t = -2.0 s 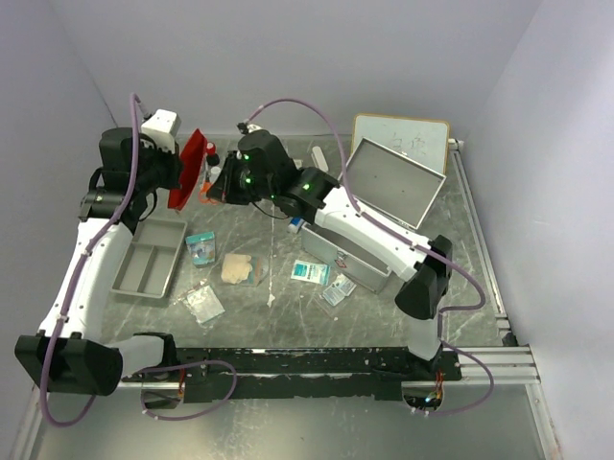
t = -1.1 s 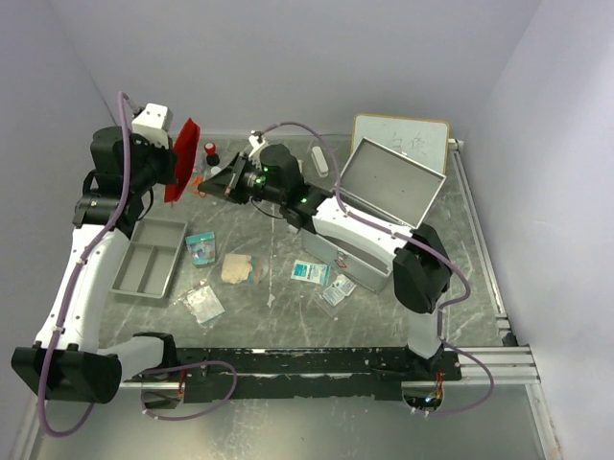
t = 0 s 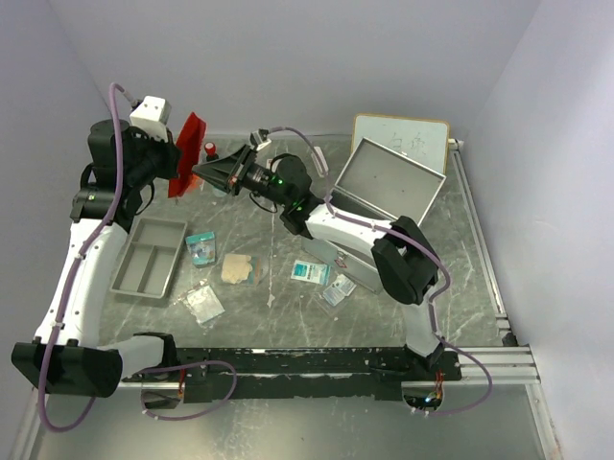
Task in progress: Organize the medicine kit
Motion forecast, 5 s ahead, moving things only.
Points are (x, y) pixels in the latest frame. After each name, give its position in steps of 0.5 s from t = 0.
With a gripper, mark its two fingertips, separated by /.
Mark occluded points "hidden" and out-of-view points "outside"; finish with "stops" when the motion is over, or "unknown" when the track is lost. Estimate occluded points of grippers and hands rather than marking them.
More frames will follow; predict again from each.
red zipper pouch: (187, 155) (189, 156) (183, 164) (180, 161) (173, 162) (168, 163) (166, 163) (168, 163) (169, 163) (171, 167) (174, 176)
clear packet with teal header: (201, 248) (201, 248) (201, 248) (201, 248) (201, 248) (201, 248) (201, 249) (198, 256) (202, 263) (208, 239) (206, 209)
robot's left gripper: (180, 151)/(180, 151) (182, 152)/(182, 152) (176, 160)/(176, 160) (172, 156)/(172, 156) (163, 158)/(163, 158) (161, 158)/(161, 158) (159, 158)/(159, 158) (160, 158)/(160, 158) (162, 159)/(162, 159) (162, 160)/(162, 160) (165, 168)/(165, 168)
robot's right gripper: (193, 168)/(193, 169) (192, 170)/(192, 171) (219, 169)/(241, 174) (230, 256)/(258, 246) (208, 247)/(232, 239) (198, 248)/(221, 241) (199, 245)/(220, 237) (199, 244)/(212, 239) (205, 248)/(206, 248) (214, 224)/(215, 223) (213, 201)/(213, 201)

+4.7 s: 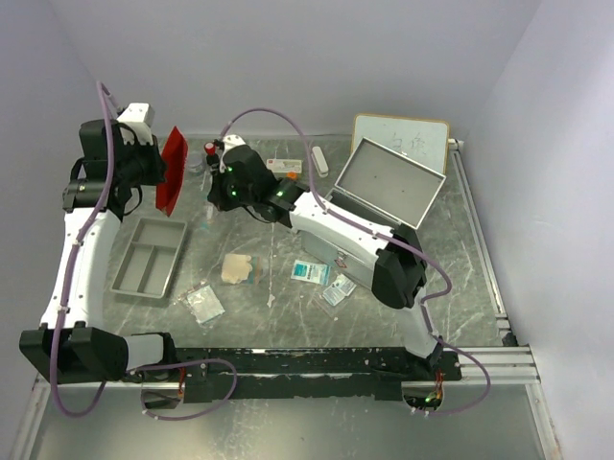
red zipper pouch: (172, 171) (176, 180) (181, 179) (187, 178) (194, 176) (195, 172) (196, 173) (195, 177) stops
clear packet with teal header: (209, 215) (203, 204) (202, 179) (198, 171) (194, 167) (198, 171) (201, 177) (198, 187) (197, 189) stops
robot's left gripper: (164, 165)/(164, 165) (168, 174)/(168, 174) (174, 172)/(174, 172) (185, 172)/(185, 172) stops
robot's right gripper: (209, 199)/(210, 199) (208, 186)/(209, 186) (202, 161)/(203, 161) (197, 158)/(198, 157) (194, 151)/(195, 151) (196, 161)/(197, 161) (193, 164)/(207, 164) (200, 166)/(211, 165) (192, 172)/(202, 172) (189, 183)/(197, 182) (194, 190)/(203, 190)

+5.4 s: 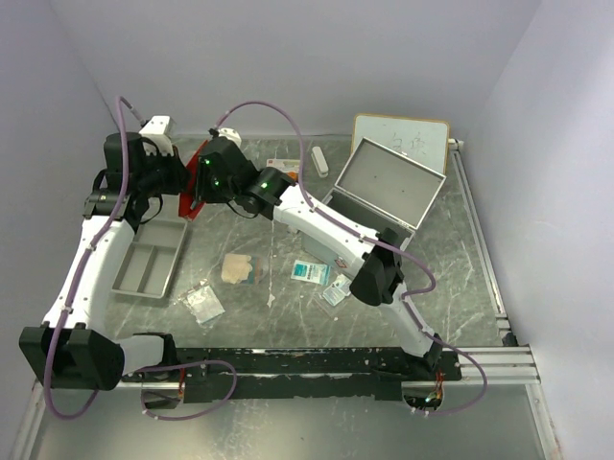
red zipper pouch: (196, 180) (197, 182) (198, 183) (202, 185) (206, 187) (206, 187) (207, 187) (206, 187) (202, 186) (197, 184) (184, 186)
clear packet with teal header: (198, 195) (201, 195) (203, 195) (210, 184) (216, 174) (215, 178) (217, 180) (217, 181) (212, 180) (204, 179) (190, 178)
robot's left gripper: (190, 174)/(190, 174) (191, 175)/(191, 175) (192, 174)/(192, 174) (196, 179)/(196, 179) (198, 179)/(198, 179) (199, 179)/(199, 179) (200, 180)/(200, 180) (200, 180)/(200, 180) (194, 179)/(194, 179) (185, 178)/(185, 178) (168, 178)/(168, 178)
robot's right gripper: (192, 192)/(202, 192) (196, 194)/(204, 194) (205, 196)/(206, 196) (213, 182)/(213, 182) (219, 160)/(220, 160) (216, 164)/(218, 164) (214, 168)/(223, 169) (225, 157)/(236, 159) (242, 177)/(252, 177) (260, 250)/(273, 247) (225, 257)/(242, 251)

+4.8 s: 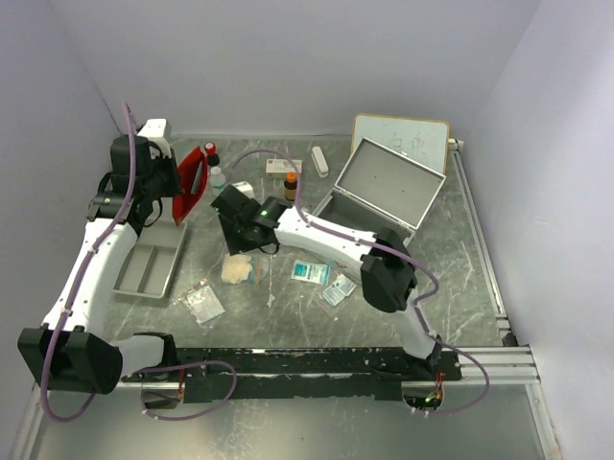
red zipper pouch: (190, 185) (172, 187) (172, 188) (175, 188) (176, 188) (177, 188) stops
clear packet with teal header: (197, 178) (178, 178) (179, 179) (180, 179) (182, 180) (184, 180) stops
packet of beige gloves: (241, 269) (241, 269) (241, 269) (241, 269) (241, 269) (241, 269) (241, 269) (239, 250) (247, 272) (250, 282) (250, 282)
robot's left gripper: (178, 177)/(178, 177) (157, 179)/(157, 179) (157, 179)/(157, 179) (159, 179)/(159, 179) (160, 179)/(160, 179) (162, 179)/(162, 179) stops
robot's right gripper: (234, 250)/(251, 245) (222, 271)/(237, 262) (236, 283)/(246, 269) (232, 283)/(239, 268) (236, 281)/(241, 269) (236, 283)/(240, 273) (234, 282)/(234, 281) (238, 274)/(238, 274) (230, 181)/(230, 181) (238, 261)/(248, 253) (236, 288)/(244, 275)

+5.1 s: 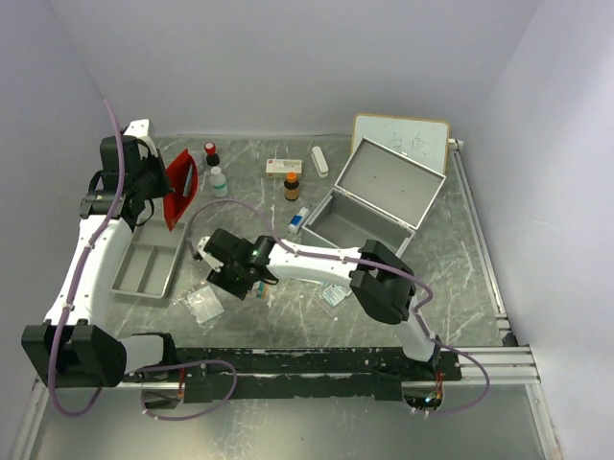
red zipper pouch: (180, 189) (180, 189) (180, 189) (193, 185) (202, 174) (204, 171) (205, 168) (208, 167) (209, 170) (205, 172) (199, 174)
clear packet with teal header: (188, 181) (188, 181) (188, 181) (202, 178) hidden hidden hidden hidden hidden hidden hidden
packet of beige gloves: (250, 282) (250, 282) (253, 274) (217, 163) (204, 167) (201, 162) (206, 163) (207, 163) (208, 161) (207, 166) (202, 170)
robot's left gripper: (167, 180)/(167, 180) (167, 180)/(167, 180) (167, 180)/(167, 180) (184, 176)/(184, 176) (194, 163)/(194, 163) (195, 163)/(195, 163) (195, 160)/(195, 160) (202, 162)/(202, 162) (204, 163)/(204, 163) (201, 166)/(201, 166) (187, 166)/(187, 166)
robot's right gripper: (236, 292)/(243, 278) (240, 295)/(244, 285) (243, 281)/(244, 280) (208, 157)/(208, 157) (195, 160)/(195, 160) (197, 159)/(198, 159) (201, 155)/(201, 156) (204, 157)/(205, 157) (200, 152)/(210, 155) (220, 144)/(227, 145) (252, 197)/(268, 195)

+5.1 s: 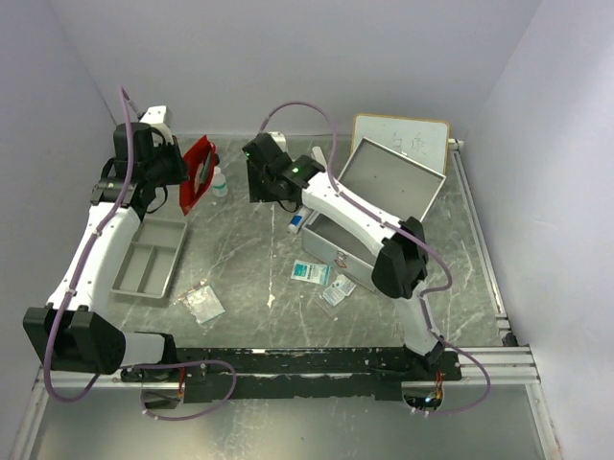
robot's right gripper: (254, 197)/(271, 195) (262, 219)/(278, 216) (306, 257)/(322, 250) (301, 263)/(311, 251) (302, 272)/(309, 260) (308, 280)/(314, 269) (307, 278)/(308, 277) (287, 256)/(287, 255) (286, 258)/(292, 250) (293, 273)/(299, 264) (296, 268)/(298, 265)

